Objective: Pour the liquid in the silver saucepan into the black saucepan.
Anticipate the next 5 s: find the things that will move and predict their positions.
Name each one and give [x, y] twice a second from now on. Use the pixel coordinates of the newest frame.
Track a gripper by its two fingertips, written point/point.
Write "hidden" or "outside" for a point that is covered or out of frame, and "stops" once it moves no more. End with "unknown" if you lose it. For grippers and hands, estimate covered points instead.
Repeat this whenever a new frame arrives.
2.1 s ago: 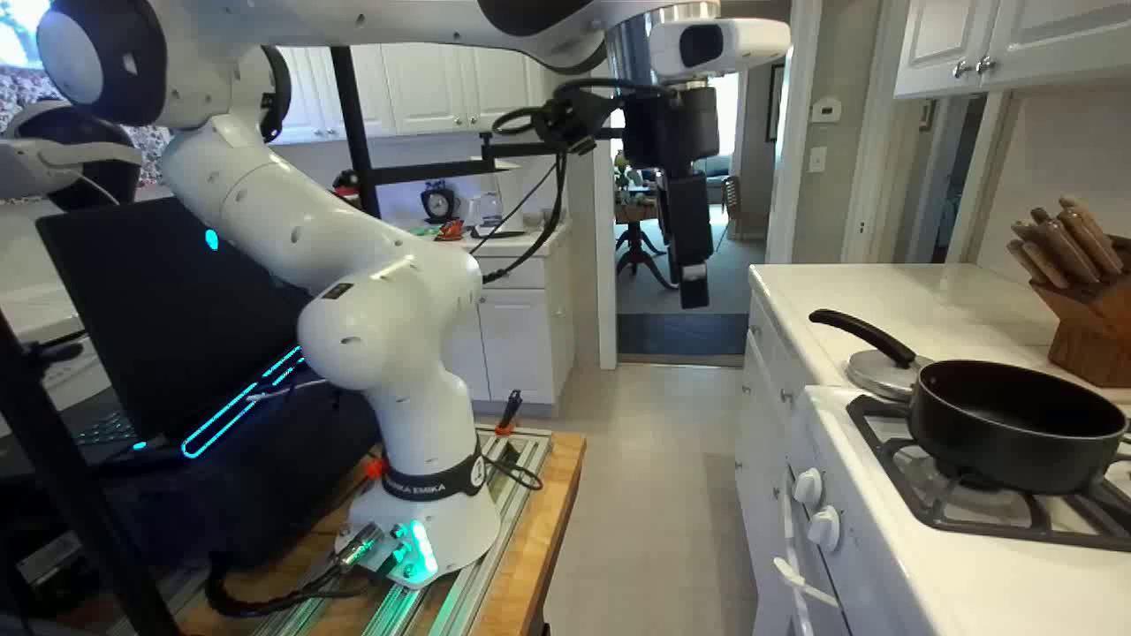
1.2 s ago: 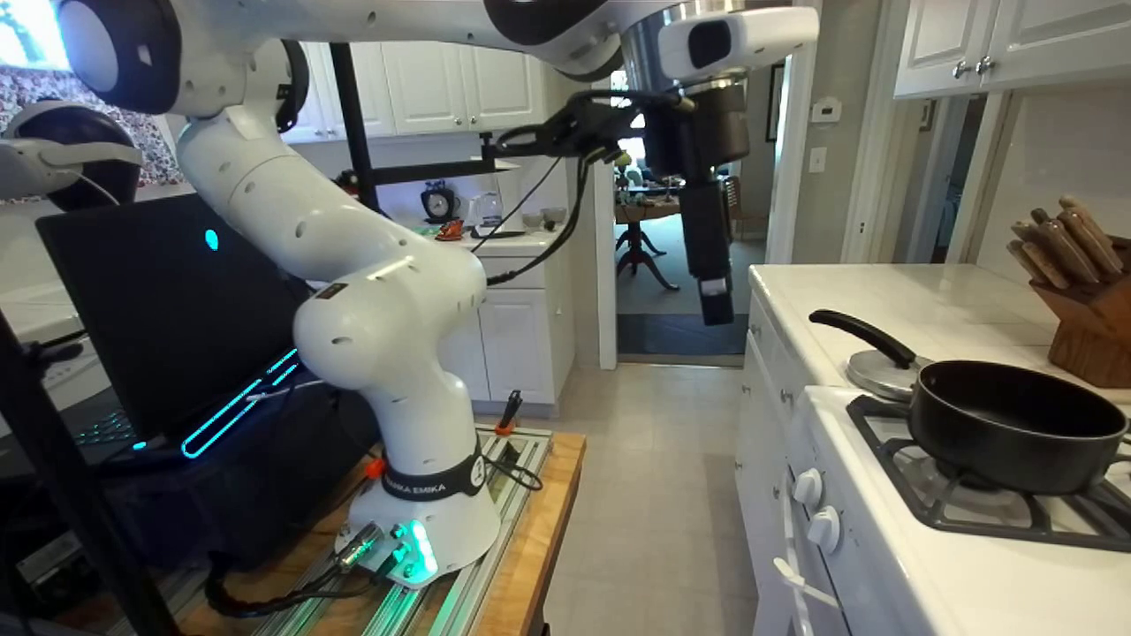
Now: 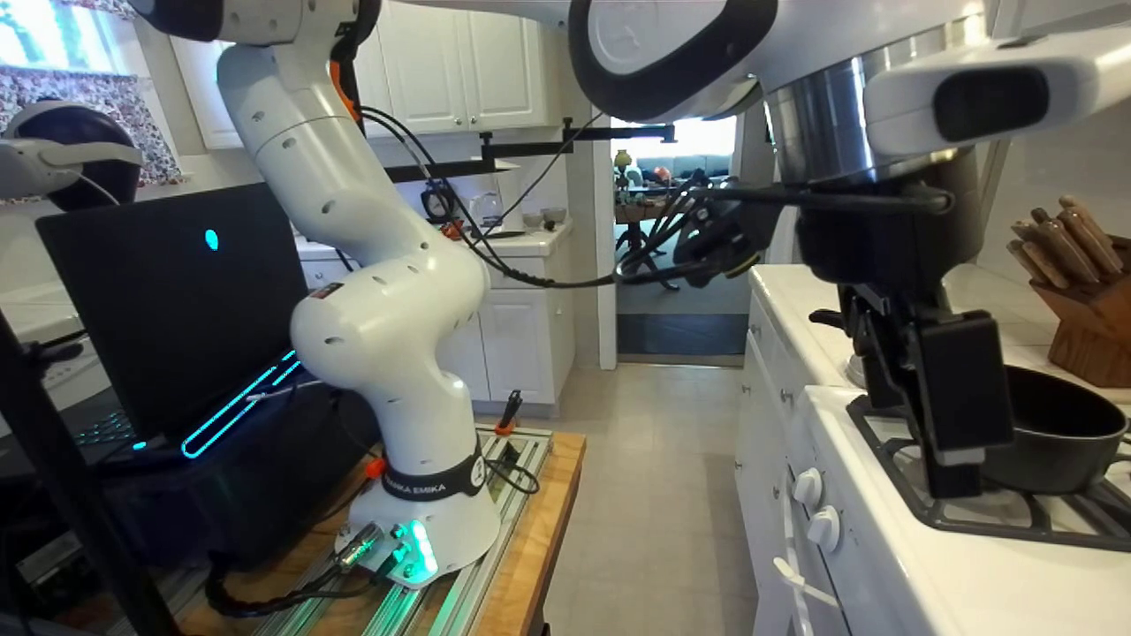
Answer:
gripper: [949, 491]/[891, 409] [947, 507]/[889, 419] [1033, 591]/[917, 471] outside/[1021, 554] outside outside outside outside outside outside outside

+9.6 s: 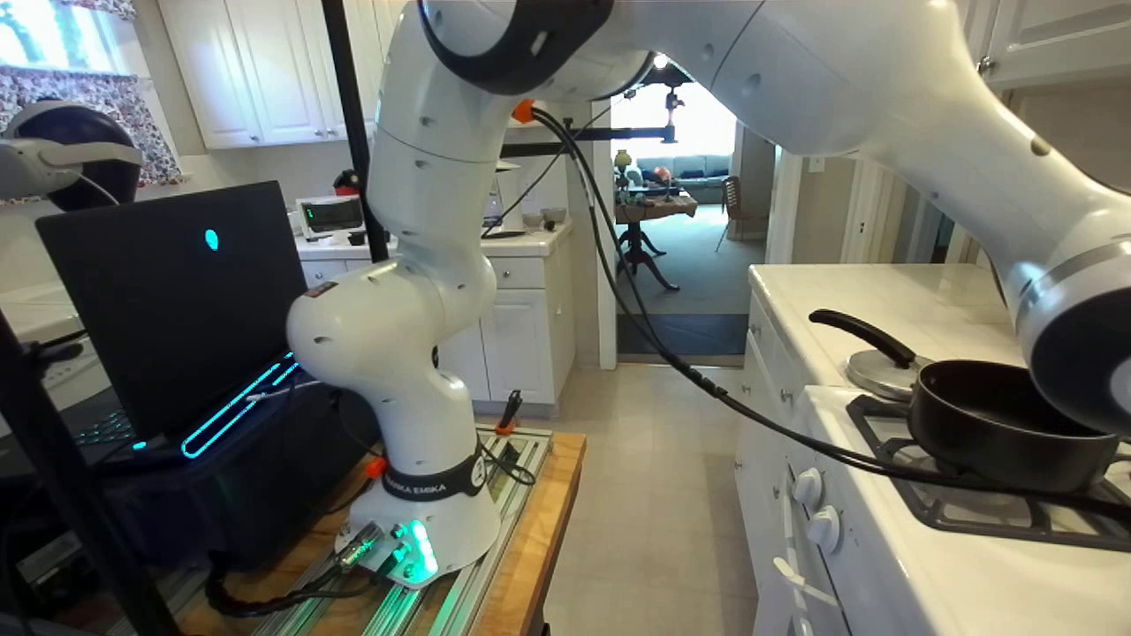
silver saucepan: hidden hidden hidden hidden hidden [1125, 411] [1121, 402] [1119, 394] stops

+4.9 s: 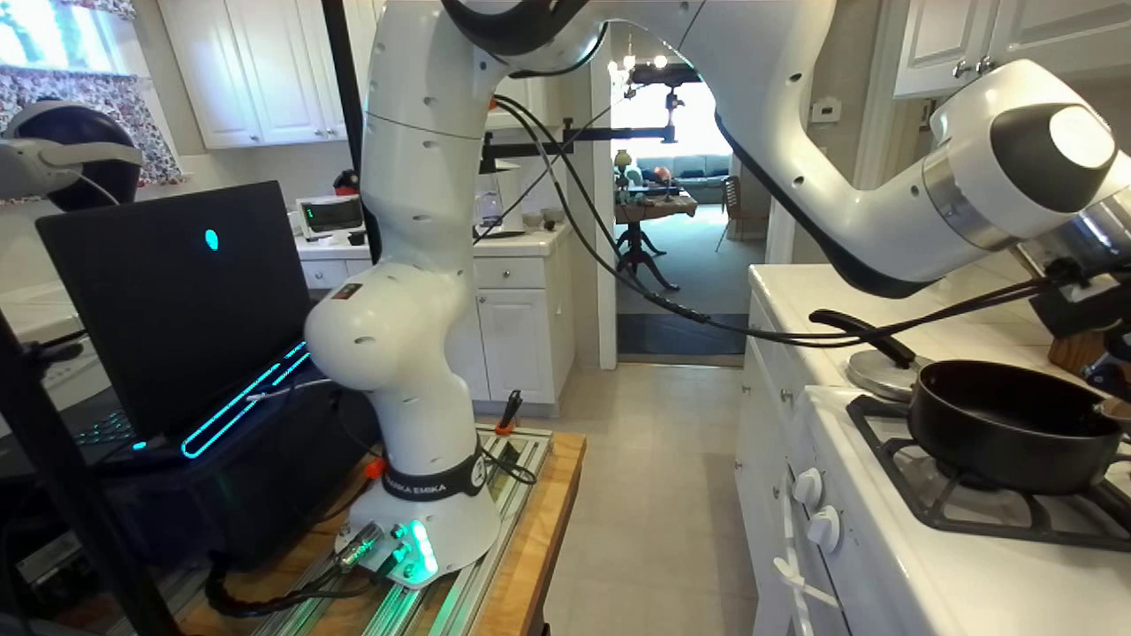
silver saucepan: [1117, 385] [1116, 384] [1115, 383] [1115, 383] [1115, 379] [1115, 376] [1112, 374] [1109, 372] [1103, 369] [1099, 363] [1097, 357]

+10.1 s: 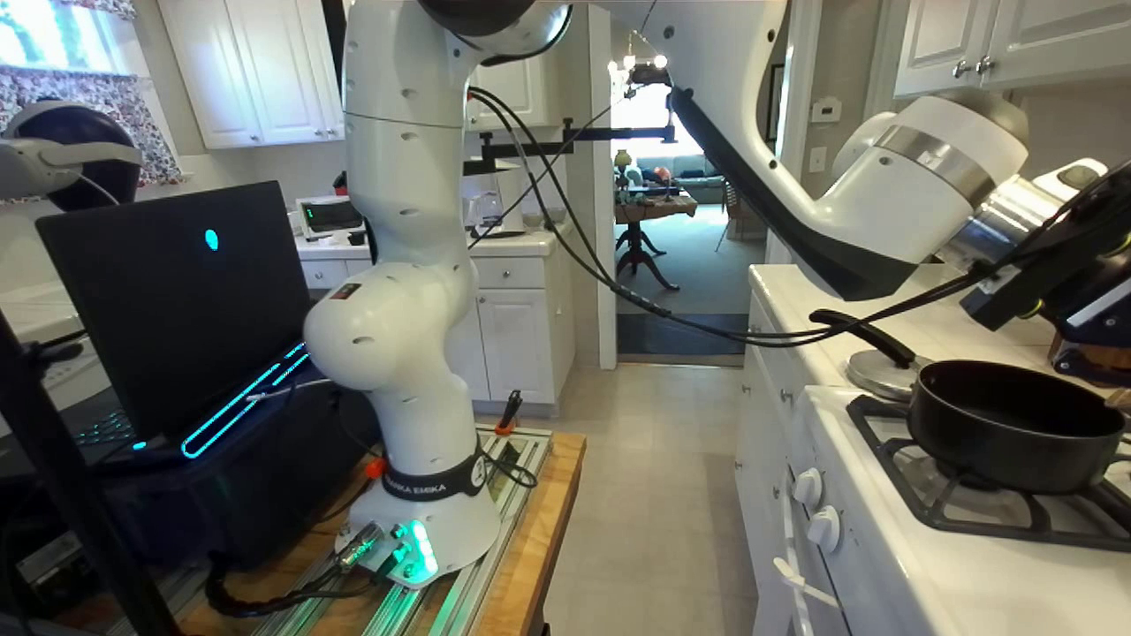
silver saucepan: [1099, 360] [1104, 369] [1109, 377] [1113, 385] [1112, 390] [1114, 411] [1120, 429] hidden hidden hidden hidden

